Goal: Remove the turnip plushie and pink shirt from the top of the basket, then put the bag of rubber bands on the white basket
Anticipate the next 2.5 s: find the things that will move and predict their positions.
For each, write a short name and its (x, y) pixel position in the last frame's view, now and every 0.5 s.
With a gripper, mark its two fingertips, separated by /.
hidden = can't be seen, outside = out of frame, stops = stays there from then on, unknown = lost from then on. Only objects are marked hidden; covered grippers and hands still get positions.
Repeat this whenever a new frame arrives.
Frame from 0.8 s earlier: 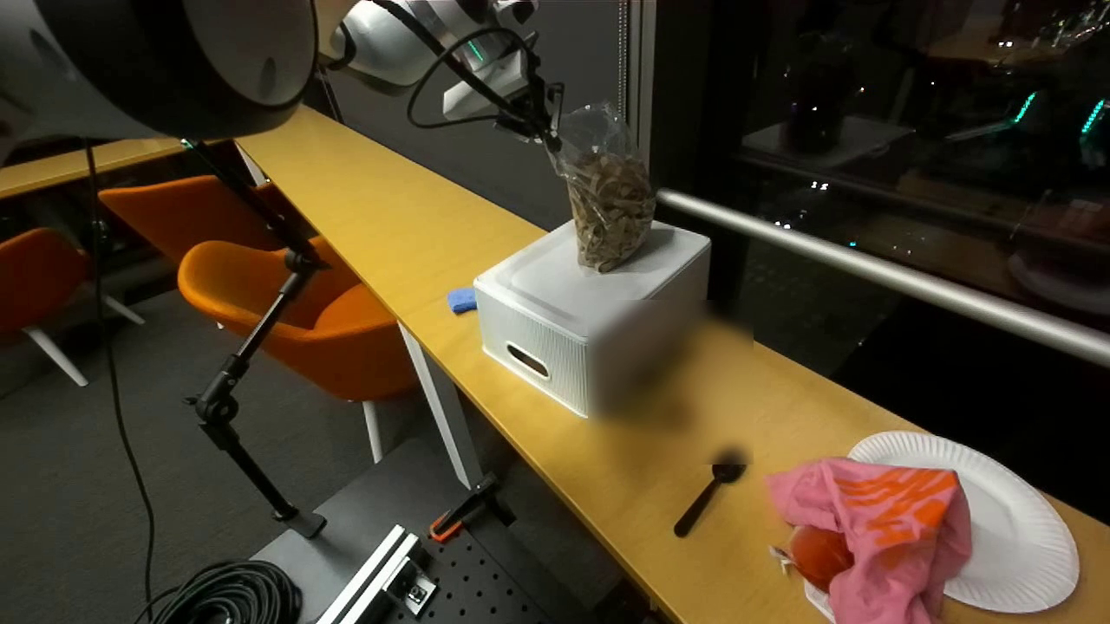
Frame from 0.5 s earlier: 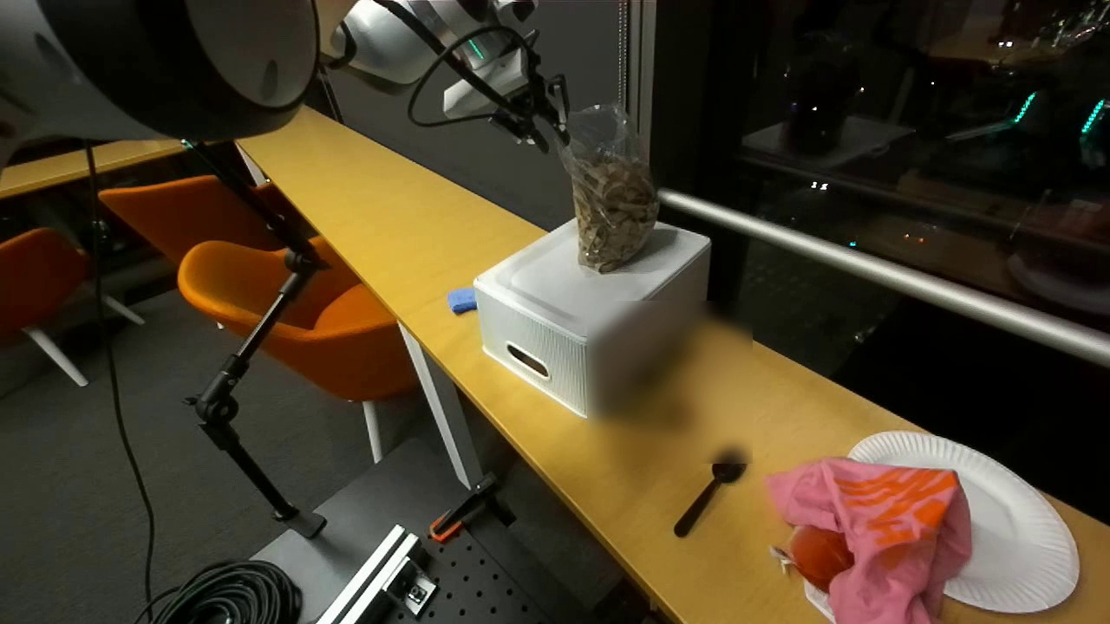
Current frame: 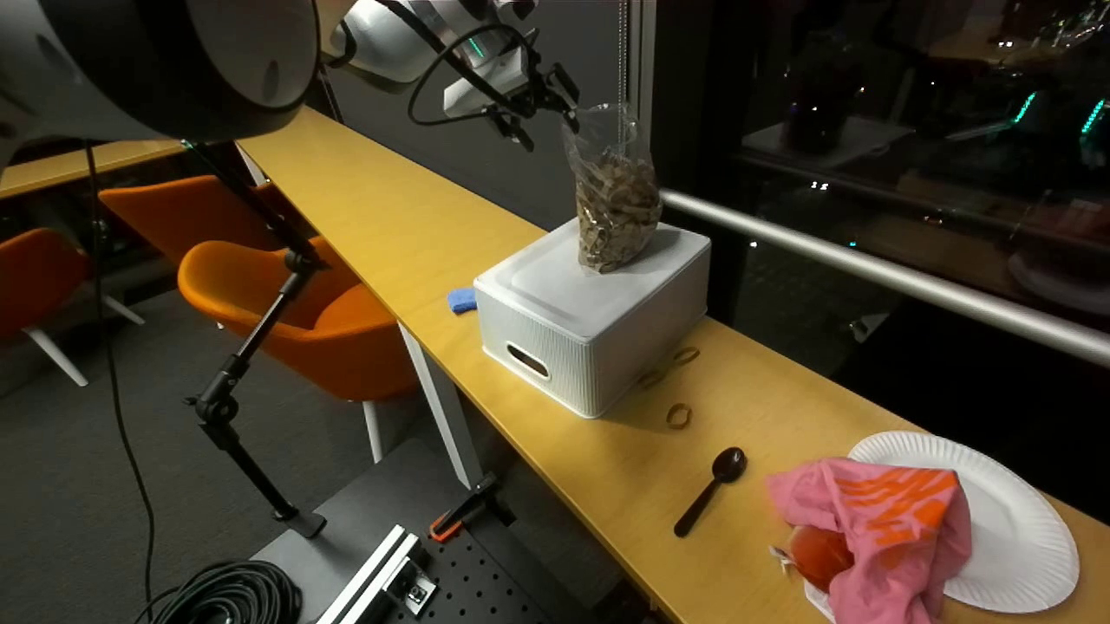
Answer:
gripper: (577, 129)/(536, 147) (577, 126)/(534, 145) (570, 114)/(527, 132) (574, 93)/(530, 112) (582, 73)/(537, 96) (585, 11)/(533, 42)

